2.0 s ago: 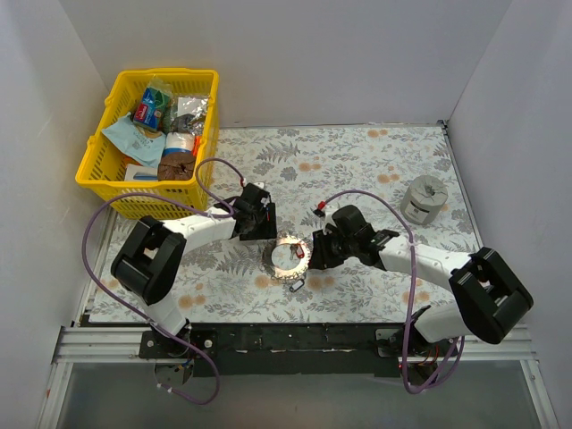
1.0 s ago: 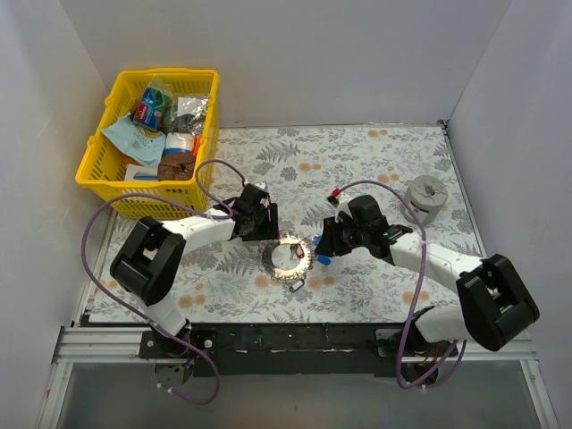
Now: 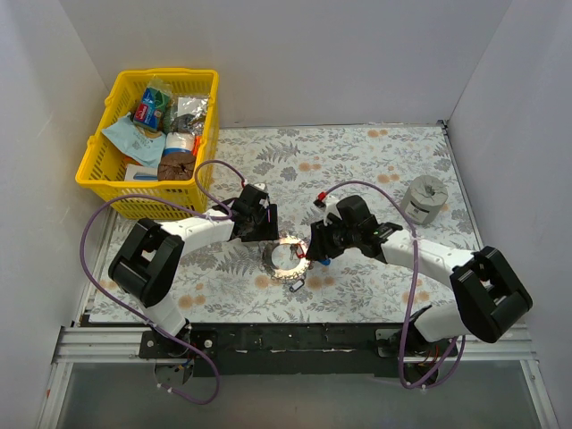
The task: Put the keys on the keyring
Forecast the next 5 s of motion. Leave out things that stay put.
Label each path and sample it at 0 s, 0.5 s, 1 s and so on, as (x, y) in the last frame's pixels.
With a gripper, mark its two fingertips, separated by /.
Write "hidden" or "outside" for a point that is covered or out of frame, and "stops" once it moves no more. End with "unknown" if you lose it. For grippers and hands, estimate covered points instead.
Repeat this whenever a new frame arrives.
robot's right gripper: (305, 256)/(314, 252) (303, 267)/(309, 264) (303, 271)/(306, 270) (305, 270)/(305, 270) (303, 270)/(313, 259) (314, 246)/(324, 240) (315, 256)/(321, 253) (316, 260)/(318, 259) (315, 258)/(315, 258) (314, 257)/(314, 257) (312, 255)/(319, 252)

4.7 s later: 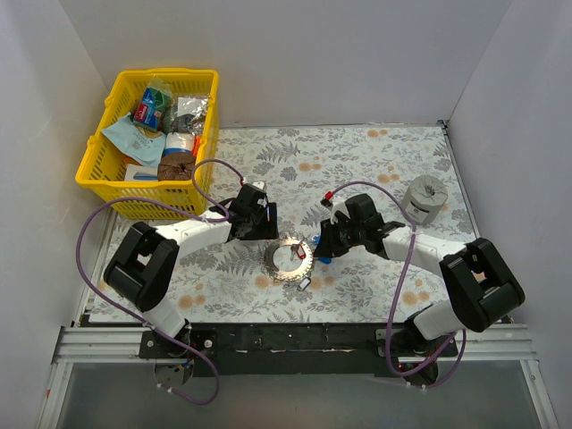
metal keyring disc: (289, 258) (286, 258) (283, 258) (284, 256) (285, 256) (285, 256) (285, 256) (285, 256) (283, 252) (280, 247) (280, 247)
key with red tag: (299, 252) (296, 251) (293, 250) (293, 248) (293, 248) (293, 248) (293, 248) (293, 248) (292, 245) (291, 241) (290, 240)
key with black tag: (304, 284) (303, 284) (303, 284) (303, 282) (304, 282) (304, 282) (304, 282) (304, 282) (301, 278) (298, 274) (298, 274)
robot's left gripper: (258, 236)/(277, 235) (258, 236)/(277, 235) (258, 236)/(277, 235) (258, 236)/(277, 235) (257, 237)/(276, 236) (263, 235)/(282, 234) (273, 236)/(290, 236) (274, 256)/(286, 255) (273, 244)/(284, 244) (276, 233)/(289, 233) (270, 241)/(285, 242)
robot's right gripper: (314, 254)/(316, 252) (312, 257)/(317, 255) (305, 254)/(305, 254) (307, 254)/(313, 249) (314, 242)/(324, 237) (312, 248)/(318, 246) (311, 247)/(316, 245) (306, 252)/(310, 250) (309, 258)/(310, 258) stops

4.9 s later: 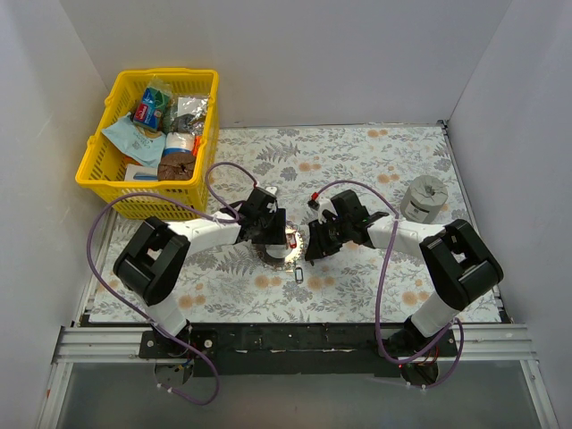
key with red tag: (290, 240) (289, 240) (288, 240) (286, 242) (283, 243) (280, 245) (280, 245) (280, 245) (280, 245) (282, 247) (285, 248)
robot's left gripper: (271, 241)/(285, 241) (271, 243)/(286, 243) (271, 243)/(286, 243) (270, 243)/(285, 243) (264, 244)/(279, 243) (261, 242)/(276, 242) (255, 237)/(272, 234) stops
robot's right gripper: (305, 258)/(308, 256) (300, 260)/(306, 258) (299, 254)/(300, 254) (295, 248)/(295, 248) (287, 255)/(296, 249) (286, 249)/(293, 244) (283, 257)/(288, 253) (284, 256)/(287, 254) (286, 256)/(286, 256) (294, 259)/(294, 259) (294, 262)/(298, 259)

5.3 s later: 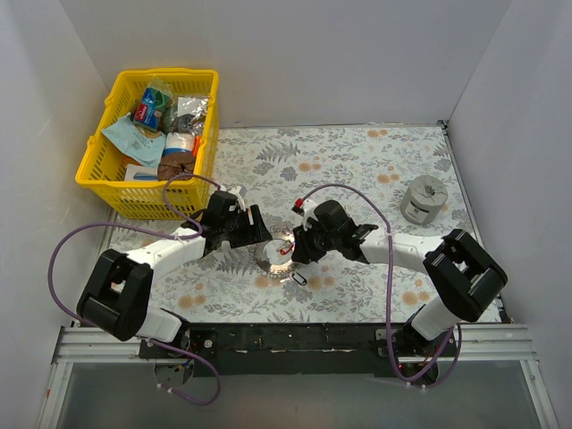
metal keyring disc: (278, 254) (279, 253) (278, 252) (284, 250) (288, 244) (289, 264) (291, 268) (295, 269) (291, 267) (294, 262) (301, 257)
key with red tag: (285, 248) (286, 248) (286, 247) hidden hidden (299, 251) (300, 252) hidden (315, 248) hidden hidden
key with black tag: (296, 279) (296, 279) (296, 279) (296, 257) (299, 242) (301, 256) (302, 256) (304, 254) (299, 254) (301, 255) (307, 256)
robot's left gripper: (254, 241)/(271, 237) (254, 241)/(271, 237) (254, 239)/(271, 236) (259, 207)/(277, 210) (276, 211)/(283, 231) (286, 222)/(288, 233) (294, 229)/(295, 243) (297, 234)/(298, 237) stops
robot's right gripper: (292, 258)/(297, 255) (295, 263)/(297, 262) (297, 263)/(297, 263) (297, 228)/(297, 228) (301, 228)/(301, 228) (297, 239)/(297, 239) (297, 237)/(297, 237) (298, 238)/(298, 238) (299, 239)/(299, 237) (299, 235)/(299, 235) (304, 235)/(306, 219)

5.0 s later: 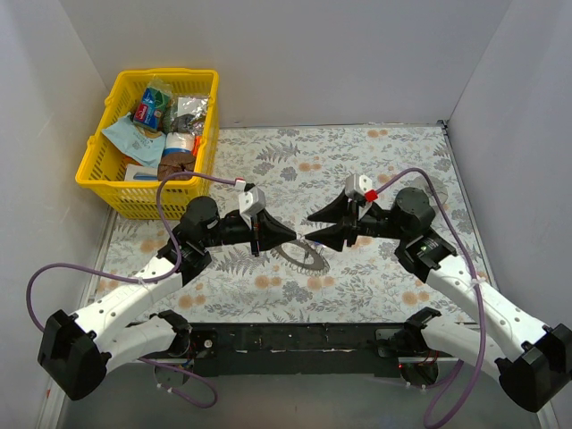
metal keyring disc: (301, 256) (302, 262) (298, 257) (298, 257) (299, 260) (301, 263) (307, 269) (321, 280) (315, 285) (306, 262) (296, 260)
key with black tag: (307, 256) (307, 258) hidden hidden hidden hidden hidden (310, 267) (293, 285) (294, 273) (296, 267)
key with blue tag: hidden hidden (284, 244) (283, 245) hidden hidden hidden hidden (295, 273) (283, 257) (285, 258)
robot's left gripper: (296, 233)/(297, 235) (295, 233)/(295, 235) (294, 234)/(295, 236) (294, 235)/(295, 237) (294, 236)/(295, 238) (295, 237)/(295, 239) (303, 248)/(303, 250) (314, 257)/(314, 259) (292, 275)/(293, 277) (289, 273)/(290, 275) (281, 259)/(294, 273)
robot's right gripper: (304, 234)/(307, 218) (305, 234)/(307, 220) (307, 238)/(309, 225) (307, 243)/(308, 231) (307, 245)/(307, 235) (305, 245)/(305, 235) (314, 237)/(315, 228) (320, 235)/(322, 227) (319, 241)/(321, 233) (318, 248)/(319, 242) (317, 255)/(318, 254)

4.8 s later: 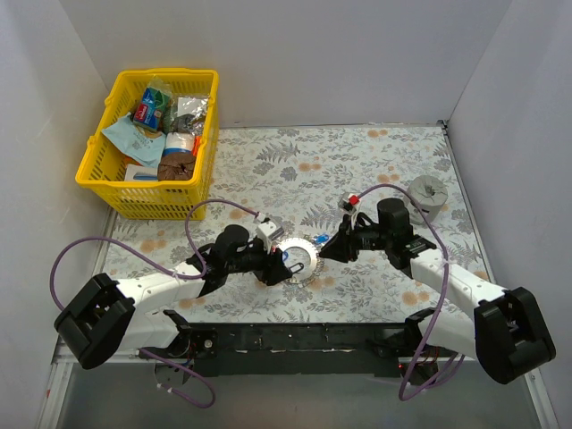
robot's left gripper: (284, 265)/(292, 274) (271, 245)/(294, 259) (259, 242)/(284, 246) (273, 250)/(294, 252) (278, 240)/(298, 243) (257, 230)/(276, 229) (257, 236)/(274, 234) (259, 239)/(275, 236) stops
robot's right gripper: (318, 253)/(320, 250) (307, 253)/(307, 253) (307, 263)/(307, 263) (299, 275)/(299, 275) (290, 261)/(290, 261) (293, 248)/(297, 244) (299, 239)/(309, 232) (287, 254)/(292, 249) (280, 271)/(286, 267) stops

